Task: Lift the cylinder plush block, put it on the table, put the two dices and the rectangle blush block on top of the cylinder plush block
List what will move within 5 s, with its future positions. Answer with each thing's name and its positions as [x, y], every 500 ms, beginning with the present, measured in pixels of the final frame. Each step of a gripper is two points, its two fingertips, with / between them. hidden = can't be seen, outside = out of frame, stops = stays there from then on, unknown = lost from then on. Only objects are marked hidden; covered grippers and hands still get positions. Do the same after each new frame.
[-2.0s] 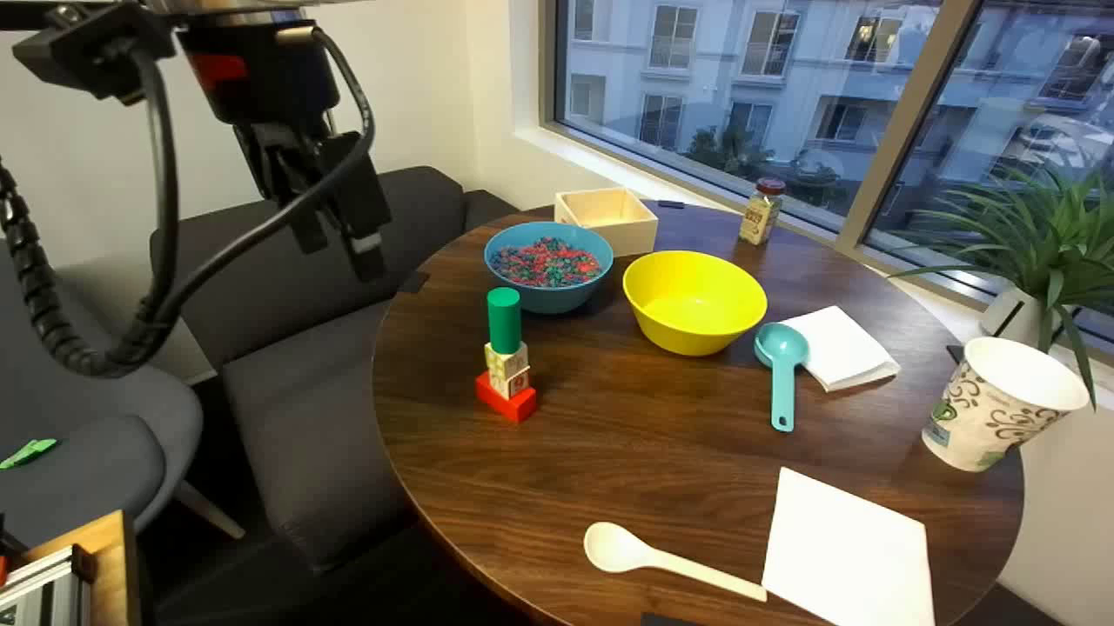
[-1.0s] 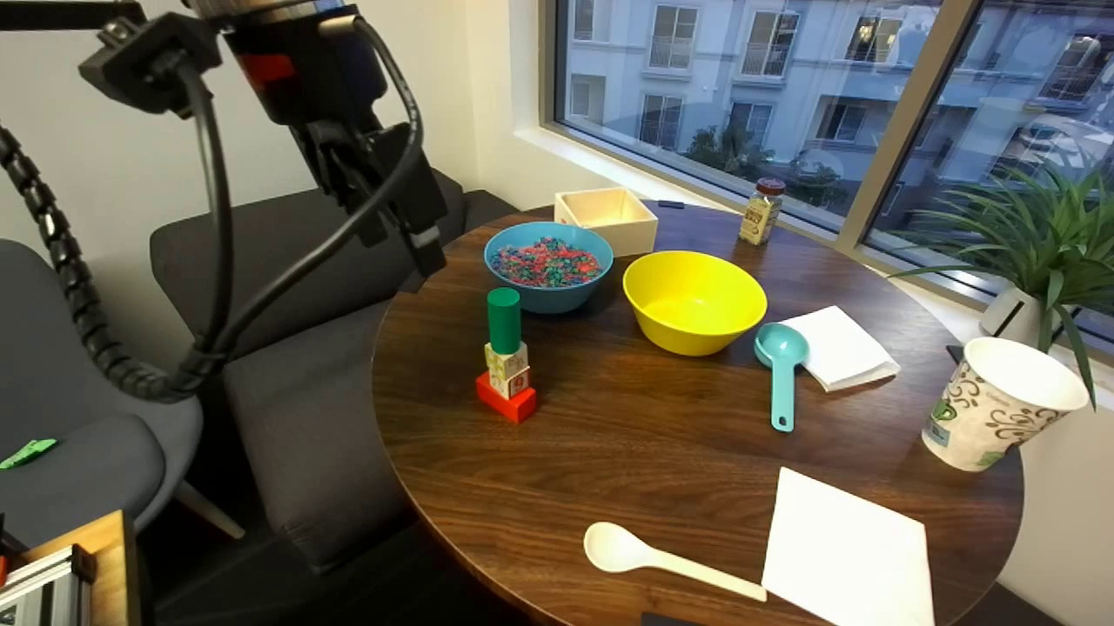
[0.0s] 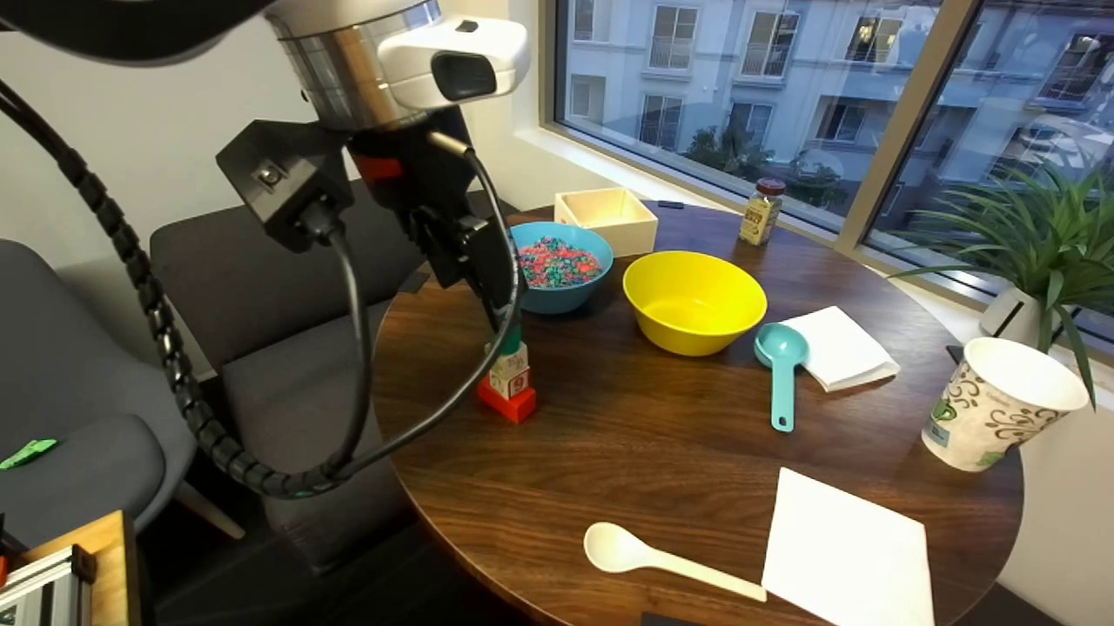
green cylinder block: [505, 320] [505, 321] [513, 329] [532, 347] [549, 373] [556, 422] [563, 454] stops
gripper: [508, 328]/[455, 287] [518, 338]/[469, 293] [513, 326]/[492, 307] [525, 309]/[507, 294] [558, 383]/[539, 362] [566, 442]/[550, 416] [566, 465]/[551, 439] [573, 466]/[558, 439] [595, 445]/[554, 382] [576, 367]/[531, 311] [517, 365]/[472, 313]

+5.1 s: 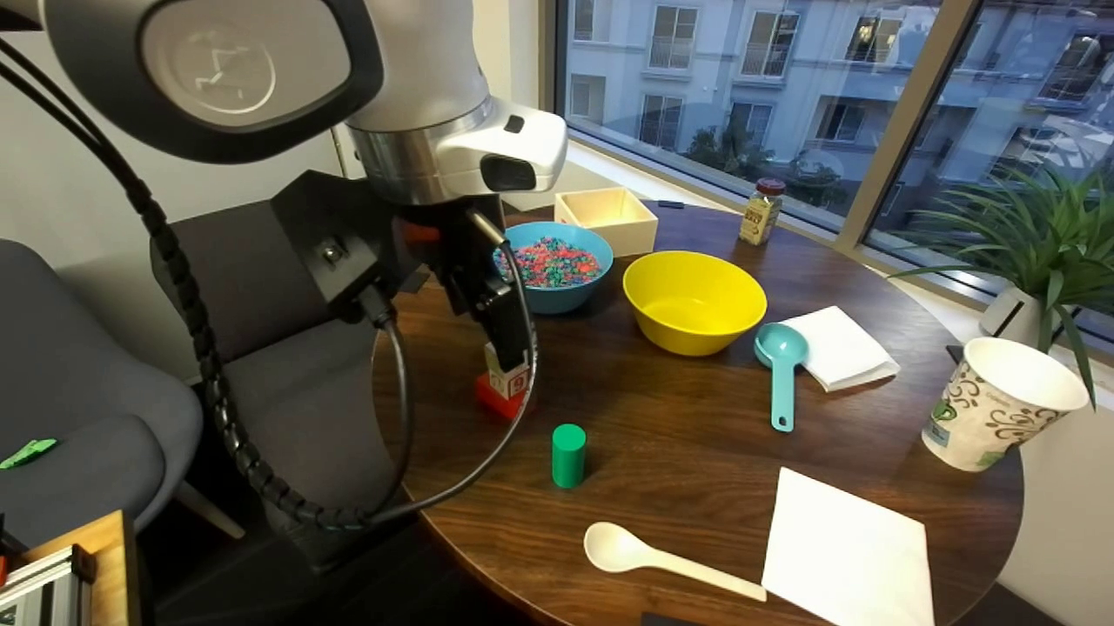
wooden die with yellow markings: [507, 356] [507, 356] [507, 356] [509, 351] [511, 344] hidden hidden [554, 436] [567, 428] stops
gripper: [513, 365]/[467, 315] [516, 368]/[464, 322] [526, 368]/[490, 340] [524, 361]/[504, 346] [534, 340]/[511, 327] [537, 406]/[516, 385] [550, 452]/[533, 424] [571, 450]/[556, 421] [581, 445]/[565, 417] [580, 433]/[565, 406] [580, 434]/[565, 407]

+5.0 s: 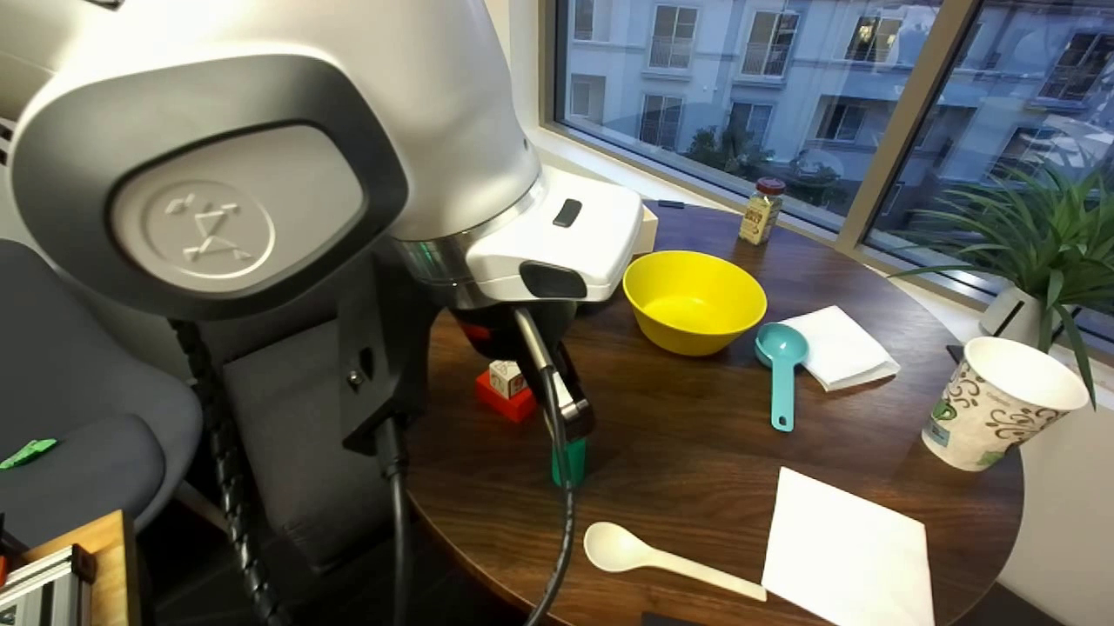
gripper: [580, 434]/[565, 407] [580, 438]/[565, 411] [581, 440]/[567, 413] [582, 441]/[567, 414] [588, 453]/[558, 398] [573, 407]/[532, 342] [515, 372]/[479, 313] [508, 388]/[468, 331] [515, 394]/[472, 339] [522, 395]/[483, 349] [512, 389]/[495, 370]

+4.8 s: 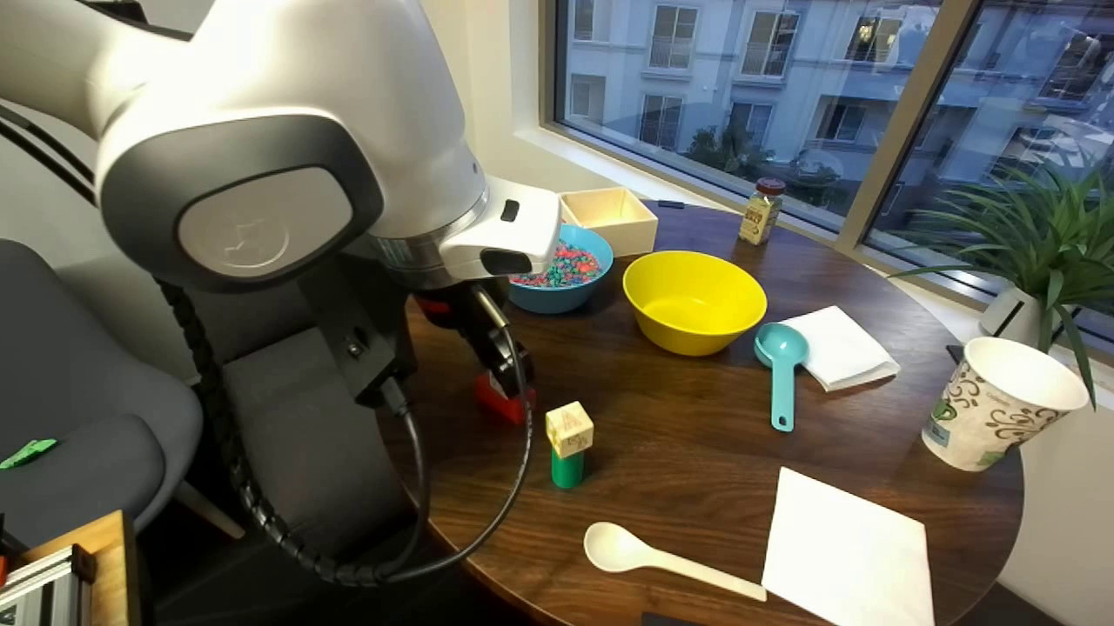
wooden die with red 9: [508, 377] [513, 369] [517, 361] [522, 369] [532, 370] [547, 382] [552, 399] [560, 401] [560, 403] [564, 402] [571, 402]
gripper: [516, 392]/[492, 363] [512, 385]/[496, 367] [524, 360]/[506, 342] [524, 386]/[507, 364] [533, 393]/[516, 368] [550, 407]/[534, 380] [552, 427]/[537, 398] [564, 428]/[549, 397] [559, 428]/[545, 397] [561, 430]/[547, 400] [574, 426]/[559, 396]

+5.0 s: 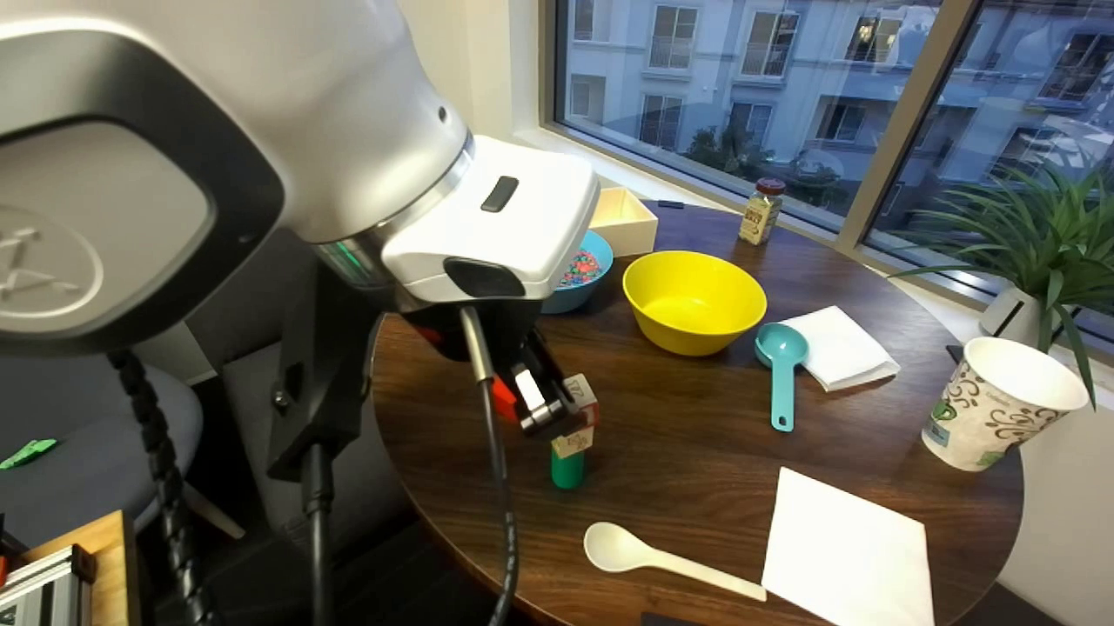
gripper: [574, 426]/[559, 396] [572, 425]/[557, 396] [571, 427]/[556, 397] [573, 434]/[551, 392] [571, 444]/[531, 365] [485, 421]/[464, 343] [448, 421]/[445, 344] [455, 425]/[457, 347] [477, 426]/[488, 350] [484, 434]/[496, 364] [496, 436]/[509, 365]

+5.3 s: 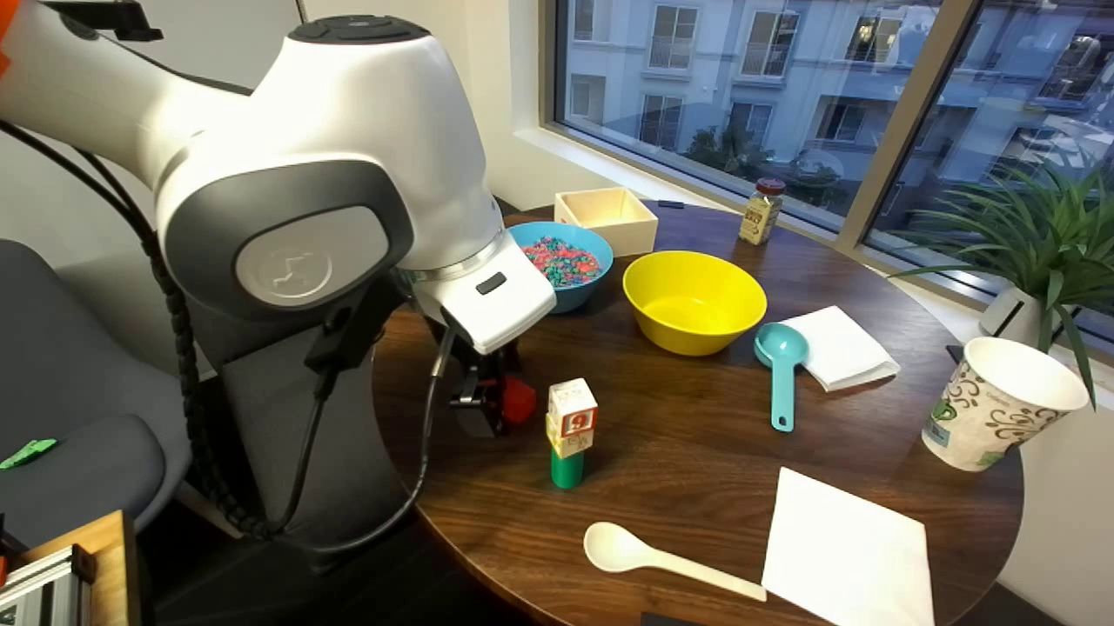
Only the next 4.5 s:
red rectangular block: [507, 395] [504, 388] [524, 339] [544, 293] [552, 301] [550, 328] [547, 359] [548, 382] [552, 389] [558, 389]
gripper: [502, 432]/[512, 373] [508, 413]/[512, 388] [536, 361]/[538, 336] [556, 310]/[557, 284] [570, 317]/[564, 288] [566, 354]/[556, 322] [565, 386]/[554, 352] [565, 407]/[555, 373] [568, 414]/[557, 380] [576, 411]/[564, 378]

